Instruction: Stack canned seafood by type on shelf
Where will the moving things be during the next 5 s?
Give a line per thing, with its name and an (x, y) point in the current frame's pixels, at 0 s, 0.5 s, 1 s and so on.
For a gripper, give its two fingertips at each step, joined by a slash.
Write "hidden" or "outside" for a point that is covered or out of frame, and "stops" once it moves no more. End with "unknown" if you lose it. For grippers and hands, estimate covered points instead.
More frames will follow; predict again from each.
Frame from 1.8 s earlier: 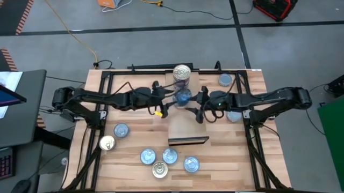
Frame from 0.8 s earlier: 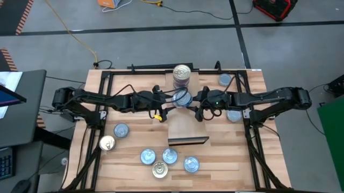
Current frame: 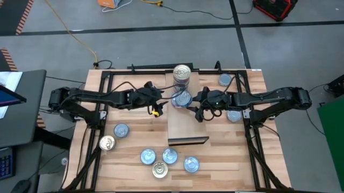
robot's left gripper: (165, 92)/(168, 101) (171, 94)/(173, 103) (173, 98)/(174, 107) (175, 99)/(176, 108) (174, 99)/(175, 108) (175, 99)/(176, 109) (174, 98)/(176, 107) (171, 97)/(174, 107) (169, 99)/(171, 108) (168, 105)/(169, 115) (164, 109)/(166, 118)
robot's right gripper: (187, 108)/(190, 100) (187, 109)/(190, 101) (186, 110)/(189, 102) (183, 114)/(185, 106) (184, 115)/(186, 106) (182, 113)/(184, 104) (184, 114)/(186, 105) (190, 104)/(194, 95) (195, 103)/(199, 94) (214, 98)/(219, 92) (218, 102)/(222, 98)

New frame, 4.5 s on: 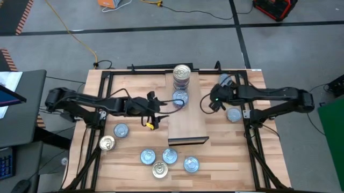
green-label can: hidden hidden hidden hidden hidden (213, 116) (213, 118) (213, 119) (213, 119) (212, 123) (210, 128)
robot's left gripper: (168, 105)/(169, 115) (164, 109)/(166, 118) (161, 115)/(162, 125) stops
robot's right gripper: (214, 98)/(219, 92) (218, 102)/(222, 98) (217, 102)/(221, 99) (215, 108)/(219, 105) (214, 116)/(217, 113) (213, 122)/(215, 118) (215, 124)/(217, 120) (214, 125)/(217, 121) (216, 124)/(219, 121) (216, 128)/(218, 125) (219, 131)/(221, 128)

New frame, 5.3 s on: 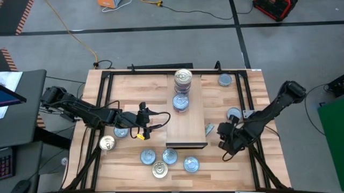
green-label can: (209, 129) (209, 129) hidden (210, 129) hidden (212, 125) (207, 126) (200, 128) (193, 129) (190, 127) (186, 126)
robot's right gripper: (218, 132)/(220, 127) (210, 137)/(212, 124) (208, 137)/(207, 124) (211, 137)/(210, 127) (211, 137)/(210, 131) (214, 135)/(215, 130) (222, 119)/(224, 114) (213, 117)/(215, 112) (200, 132)/(200, 127) (192, 133)/(192, 128) (200, 124)/(202, 118)

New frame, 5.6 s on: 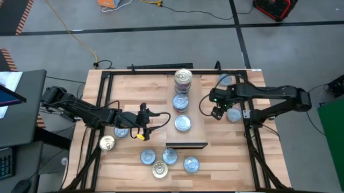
short silver-lid can: (225, 80) hidden (225, 80) (225, 80) (225, 80) (225, 90) (220, 107) (220, 106) (220, 106) (222, 104) (223, 103)
robot's right gripper: (215, 111)/(221, 103) (214, 92)/(221, 87) (219, 85)/(227, 80) (220, 81)/(228, 77) (223, 83)/(230, 79) (222, 93)/(228, 87) (218, 106)/(224, 99) (219, 102)/(224, 95) (221, 100)/(223, 97) (225, 101)/(226, 100) (228, 94)/(229, 93)

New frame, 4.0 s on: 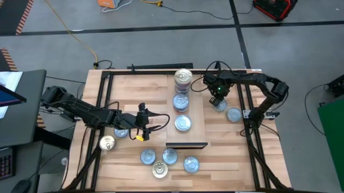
short silver-lid can: (220, 106) (222, 104) (223, 103) hidden hidden hidden hidden hidden (218, 117) stops
robot's right gripper: (221, 100)/(223, 97) (225, 101)/(226, 100) (228, 94)/(229, 93) (221, 106)/(225, 101) (220, 109)/(224, 104) (219, 111)/(220, 110) (218, 120)/(218, 119) (220, 117)/(221, 115) (223, 109)/(225, 107) (222, 111)/(223, 109) (222, 112)/(223, 111)

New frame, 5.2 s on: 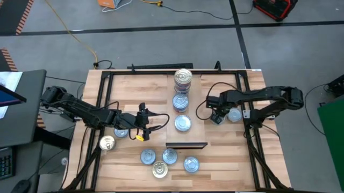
short silver-lid can: (218, 118) (218, 116) (220, 113) (220, 113) (219, 109) (221, 108) hidden hidden hidden (232, 124) (234, 124)
robot's right gripper: (221, 113)/(222, 112) (221, 111)/(221, 111) (224, 105)/(225, 105) (224, 108)/(224, 107) (224, 106)/(225, 106) (224, 107)/(224, 107) (222, 112)/(223, 112) (218, 120)/(218, 120) (219, 121)/(219, 121) (225, 118)/(226, 117) (231, 124)/(237, 116)

